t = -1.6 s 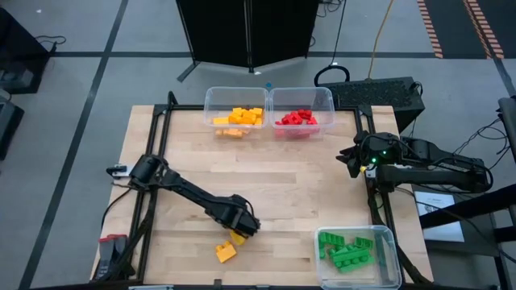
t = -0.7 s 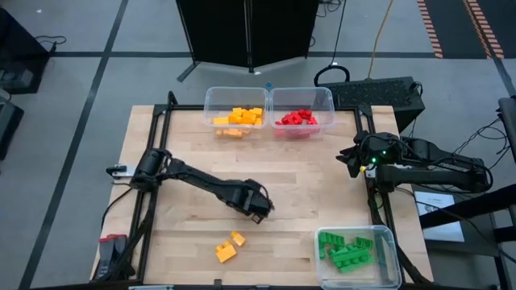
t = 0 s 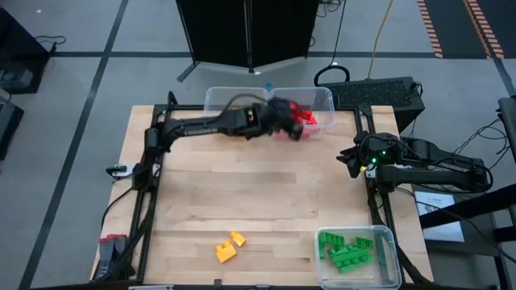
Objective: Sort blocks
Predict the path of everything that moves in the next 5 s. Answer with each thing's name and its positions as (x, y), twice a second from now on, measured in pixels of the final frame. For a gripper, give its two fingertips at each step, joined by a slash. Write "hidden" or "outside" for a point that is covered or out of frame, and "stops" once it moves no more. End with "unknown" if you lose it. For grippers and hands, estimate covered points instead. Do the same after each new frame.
red block: (292, 107) (287, 113) (282, 118) stops
robot's left gripper: (290, 117)/(293, 119) (289, 101)/(294, 103) (287, 106)/(295, 114) (262, 192)/(262, 208) (254, 236)/(251, 252) (245, 240)/(239, 253) (243, 231)/(236, 244) (248, 235)/(241, 247) (247, 236)/(240, 248) (242, 234)/(239, 240) (257, 211)/(256, 215)

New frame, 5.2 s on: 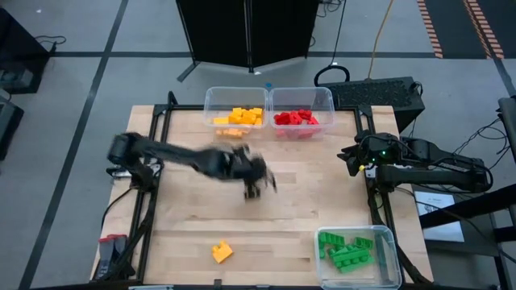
large yellow block: (222, 252) (222, 252) (222, 252) (222, 252) (222, 252) (223, 252) (226, 253) (230, 254) (232, 231) (231, 171) (230, 112)
robot's left gripper: (260, 173)/(261, 178) (219, 90)/(223, 92) (223, 102)/(230, 107) (221, 131)/(228, 145) (213, 211)/(225, 222) (214, 245)/(225, 256) (216, 250)/(224, 264) (221, 248)/(228, 260) (226, 248)/(228, 252) (229, 213)/(232, 216) (227, 122)/(232, 125)

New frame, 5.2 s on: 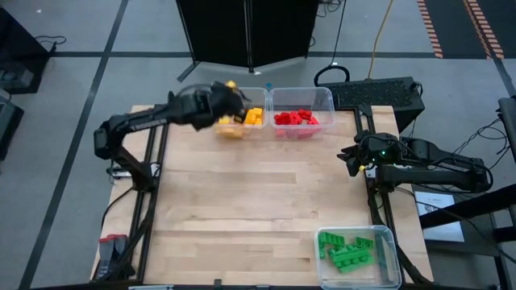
large yellow block: (230, 88) (231, 99) (233, 110) (234, 118) stops
robot's left gripper: (227, 99)/(232, 101) (231, 96)/(238, 100) (234, 101)/(246, 108) (224, 109)/(230, 118) (187, 120)/(185, 138) (200, 160)/(192, 176) (193, 168)/(185, 182) (189, 176)/(180, 188) (196, 174)/(190, 187) (198, 179)/(194, 194) (186, 212)/(172, 226)
robot's right gripper: (337, 156)/(341, 151) (337, 156)/(341, 152) (337, 154)/(341, 150) (349, 167)/(347, 160) (428, 154)/(423, 144) (385, 161)/(381, 152) (360, 165)/(356, 158) (350, 165)/(347, 159) (334, 172)/(330, 166) (327, 172)/(324, 166) (331, 185)/(327, 178)

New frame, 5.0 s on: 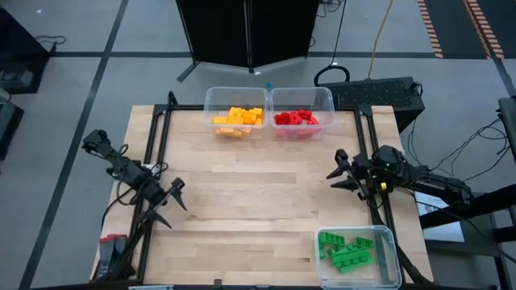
robot's left gripper: (186, 212)/(172, 226) (196, 196)/(187, 212) (204, 161)/(204, 178) stops

